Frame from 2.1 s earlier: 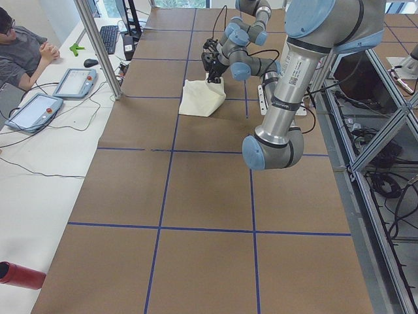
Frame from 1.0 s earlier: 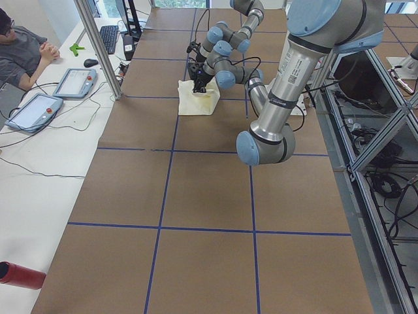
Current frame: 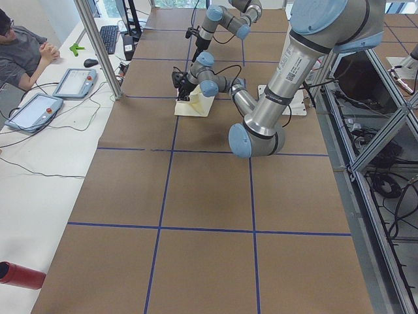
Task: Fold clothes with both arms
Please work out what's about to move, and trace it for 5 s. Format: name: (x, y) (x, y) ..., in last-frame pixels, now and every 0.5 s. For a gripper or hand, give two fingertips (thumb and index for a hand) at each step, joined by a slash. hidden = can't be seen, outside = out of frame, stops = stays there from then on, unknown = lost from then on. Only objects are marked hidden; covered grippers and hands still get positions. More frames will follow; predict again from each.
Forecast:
cream folded garment: (195, 99) (193, 100) (193, 100) (193, 100) (193, 100) (193, 100) (191, 99) (188, 98) stops
human hand on the right: (48, 43)/(42, 48) (48, 43)/(42, 48) (48, 43)/(43, 48) (49, 41)/(50, 43) (49, 40)/(54, 41) (49, 39)/(49, 43) (48, 39)/(45, 44) (46, 39)/(43, 44) (48, 43)/(44, 48) (50, 45)/(46, 51) (50, 45)/(46, 51)
robot's left gripper: (179, 101)/(179, 100) (173, 108)/(173, 108) (171, 109)/(173, 97) (169, 110)/(174, 97) (169, 110)/(174, 97) (170, 111)/(174, 98) (171, 112)/(175, 98) (172, 112)/(176, 98) (173, 112)/(177, 98) (184, 108)/(187, 94) (190, 108)/(192, 94)
robot's right gripper: (193, 67)/(196, 61) (194, 68)/(197, 62) (197, 75)/(200, 68) (197, 83)/(200, 77) (199, 87)/(201, 81) (199, 85)/(199, 85) (188, 80)/(188, 80) (175, 80)/(176, 79) (170, 80)/(173, 75) (169, 68)/(172, 61) (170, 65)/(173, 58)

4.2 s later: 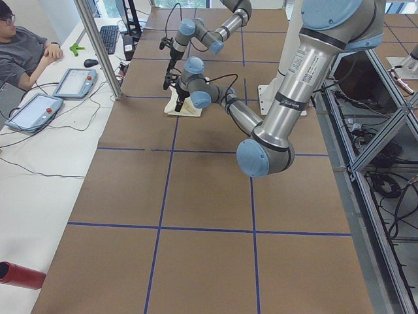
human hand on the left: (52, 46)/(60, 48) (52, 46)/(60, 49) (53, 46)/(61, 49) (53, 46)/(61, 49) (53, 46)/(61, 49) (52, 46)/(60, 49) (49, 53)/(56, 55) (39, 71)/(45, 71) (31, 83)/(36, 84) (24, 94)/(27, 96) (21, 97)/(23, 101)
human hand on the right: (50, 45)/(46, 51) (50, 45)/(46, 51) (50, 46)/(46, 51) (50, 46)/(46, 52) (50, 46)/(46, 52) (50, 45)/(46, 51) (49, 49)/(48, 55) (48, 57)/(51, 63) outside outside outside
robot's left gripper: (176, 111)/(180, 97) (188, 107)/(190, 94) (190, 108)/(192, 95) (189, 109)/(191, 97) (191, 107)/(192, 100) (194, 106)/(194, 106) (196, 111)/(196, 110) (198, 116)/(198, 114) (196, 117)/(199, 103) (196, 108)/(197, 93) (198, 116)/(198, 101)
robot's right gripper: (168, 76)/(171, 69) (170, 66)/(173, 59) stops

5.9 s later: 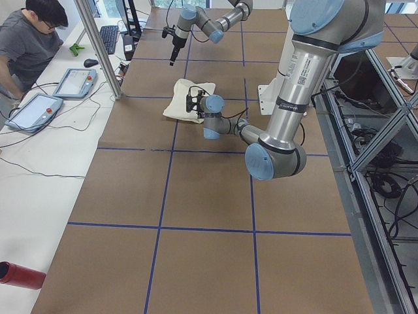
human hand on the left: (20, 99)/(20, 103) (28, 86)/(30, 90) (36, 74)/(40, 77) (41, 61)/(46, 64) (46, 48)/(51, 50) stops
robot's left gripper: (198, 113)/(198, 98) (190, 112)/(193, 96) (190, 116)/(193, 99) (190, 116)/(193, 99) (189, 116)/(192, 100) (186, 118)/(189, 102) (170, 131)/(177, 115) (157, 153)/(171, 141) (167, 206)/(178, 186) (183, 229)/(190, 206) (192, 234)/(198, 211)
robot's right gripper: (172, 65)/(175, 58) (178, 74)/(181, 67) (187, 86)/(190, 77) (184, 86)/(186, 76) (177, 75)/(178, 64) (174, 56)/(175, 48) (175, 26)/(174, 18) (183, 4)/outside (206, 9)/(205, 4) (215, 8)/(215, 2) (216, 6)/outside

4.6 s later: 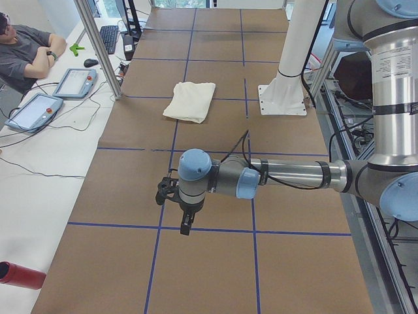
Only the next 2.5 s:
robot's left gripper: (187, 231)/(193, 208) (192, 235)/(198, 212) (198, 234)/(202, 211) (197, 232)/(202, 209) stops

